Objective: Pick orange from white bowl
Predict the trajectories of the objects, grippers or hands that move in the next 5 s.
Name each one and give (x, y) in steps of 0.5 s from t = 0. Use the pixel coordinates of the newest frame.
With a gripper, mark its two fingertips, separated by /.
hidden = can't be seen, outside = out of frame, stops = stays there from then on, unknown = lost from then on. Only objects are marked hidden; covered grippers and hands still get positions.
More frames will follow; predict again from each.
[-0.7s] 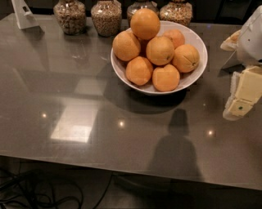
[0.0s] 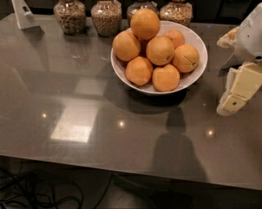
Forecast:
orange: (145, 24) (145, 24) (145, 24) (145, 24) (145, 24) (145, 24) (145, 24) (145, 24) (145, 24) (143, 23) (138, 18)
robot gripper: (222, 112)/(219, 43) (197, 88)/(202, 27) (172, 65)/(186, 11) (154, 49)/(173, 1) (151, 48)/(170, 2) (146, 47)/(168, 3) (142, 47)/(163, 5) (137, 42)/(154, 8) (137, 37)/(150, 10) (136, 31)/(147, 10) (131, 27)/(142, 5)

